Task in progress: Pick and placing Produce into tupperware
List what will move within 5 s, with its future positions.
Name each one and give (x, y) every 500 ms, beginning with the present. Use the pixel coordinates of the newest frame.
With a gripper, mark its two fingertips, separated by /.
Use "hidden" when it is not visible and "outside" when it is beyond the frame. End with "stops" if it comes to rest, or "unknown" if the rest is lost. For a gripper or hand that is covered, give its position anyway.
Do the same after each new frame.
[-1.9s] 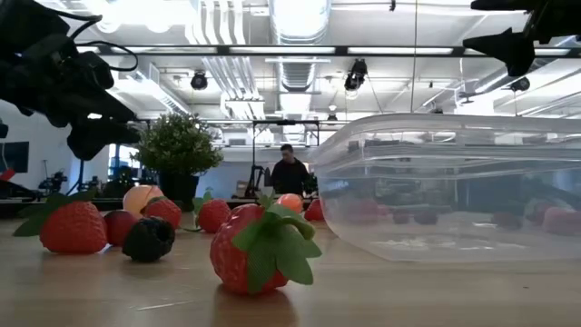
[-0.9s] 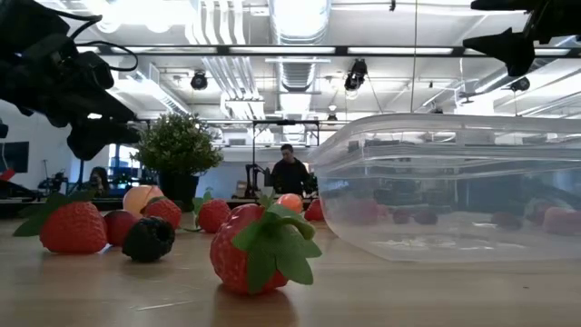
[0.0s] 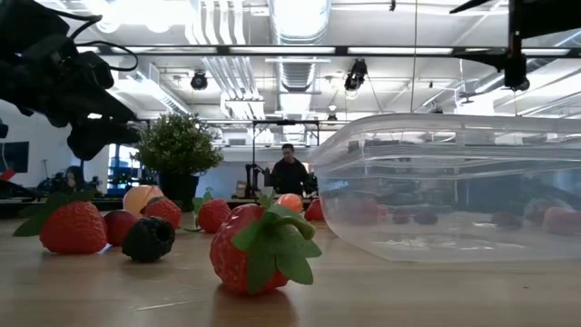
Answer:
red strawberry with green leaves: (543, 212) (543, 212) (543, 212) (543, 212) (543, 212) (543, 212) (543, 212) (514, 173) (449, 98) (459, 158) (468, 219)
robot's right gripper: (447, 14)/(450, 54) (418, 11)/(426, 51) (500, 87)/(528, 101) (530, 156)/(556, 158) (537, 206)/(563, 204) (530, 225)/(549, 220) (537, 222)/(548, 220) (505, 190)/(515, 193) (442, 83)/(442, 103) (465, 110)/(455, 129) (542, 101)/(543, 120)

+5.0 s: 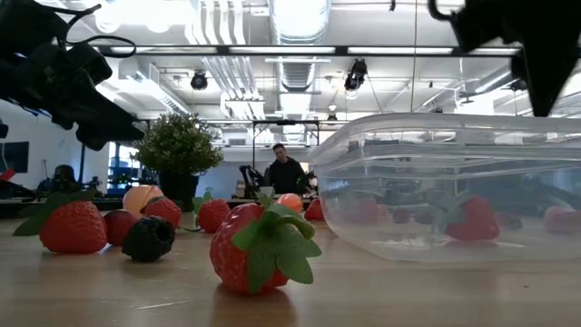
red strawberry with green leaves: (563, 221) (563, 221) (563, 221) (563, 221) (562, 221) (559, 220) (558, 220) (557, 219) (555, 181) (554, 117) (484, 153)
robot's right gripper: (542, 101)/(543, 120) (543, 163)/(536, 165) outside/(568, 210) outside/(565, 225) outside/(579, 223) (548, 200)/(556, 204) (540, 222)/(565, 225) (543, 230)/(560, 231) (547, 223)/(555, 225) (530, 127)/(536, 133) (455, 95)/(456, 113)

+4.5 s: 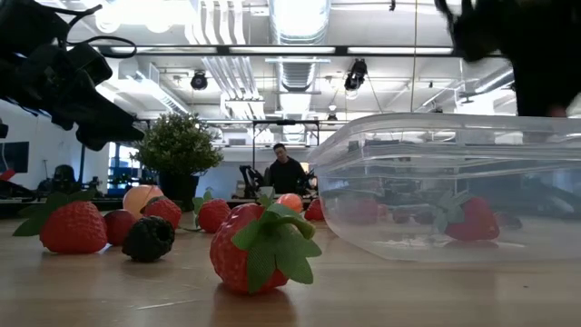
red strawberry with green leaves: (554, 117) (484, 153) (414, 188) (359, 216) stops
dark red cherry: (507, 221) (507, 221) (507, 221) (507, 221) (507, 221) (507, 221) (507, 221) (507, 221) (507, 221) (507, 221) (516, 205)
robot's right gripper: (530, 127)/(536, 133) (455, 95)/(456, 113) (516, 63)/(495, 83) (550, 145)/(524, 144) (573, 212)/(538, 206) (545, 189)/(511, 185) (536, 202)/(498, 203) (518, 219)/(481, 218) (515, 229)/(488, 228) (511, 230)/(498, 230) (484, 163)/(478, 165)

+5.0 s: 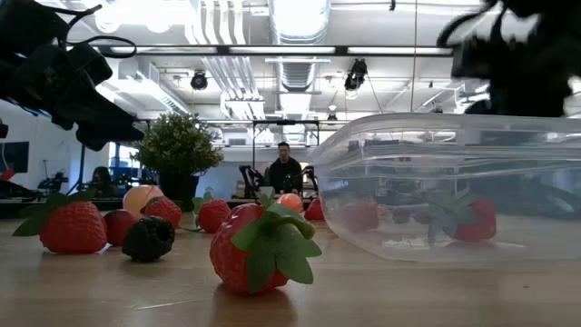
dark red cherry: (516, 205) (531, 216) (540, 223) (540, 223) (540, 223) (540, 223) (540, 223) (540, 223) (532, 215) (515, 214) (503, 218)
robot's right gripper: (484, 163)/(478, 165) (490, 116)/(476, 124) (500, 141)/(489, 147) (565, 189)/(526, 190) (575, 202)/(515, 202) outside/(517, 224) (567, 240)/(516, 231) (549, 236)/(525, 231) (538, 221)/(526, 219) (516, 113)/(507, 118) (450, 81)/(445, 92)

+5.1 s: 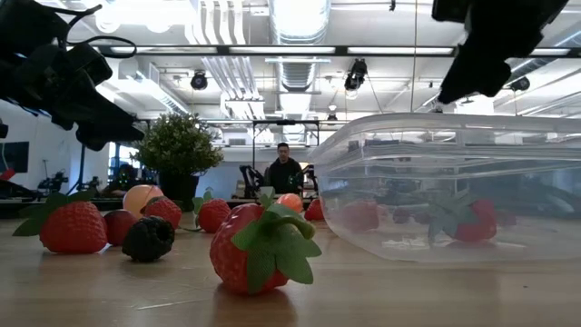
dark red cherry: (503, 218) (503, 218) (503, 218) (503, 218) (503, 218) (502, 215) (493, 171) (474, 95) (453, 98) (431, 169) (424, 212)
robot's right gripper: (442, 92)/(439, 101) (537, 148)/(527, 155) (543, 197)/(510, 196) (509, 229)/(485, 221) (506, 229)/(490, 224) (501, 227)/(494, 225) (506, 195)/(500, 194) (463, 89)/(460, 94) (450, 73)/(446, 82) (426, 171)/(424, 176) (391, 146)/(387, 157)

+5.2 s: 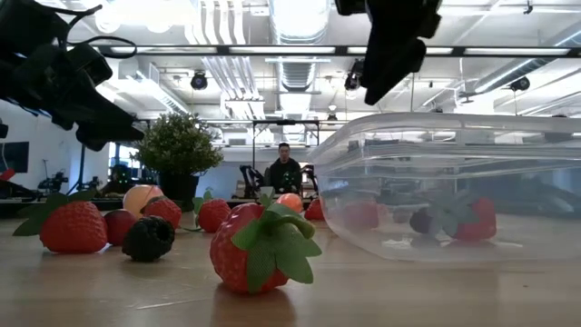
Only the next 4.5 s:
robot's right gripper: (367, 88)/(370, 103) (428, 147)/(425, 149) (432, 189)/(420, 190) (440, 197)/(425, 198) (445, 213)/(423, 214) (435, 225)/(417, 222) (426, 224)/(419, 222) (420, 211)/(416, 210) (403, 143)/(400, 144) (405, 119)/(400, 121)

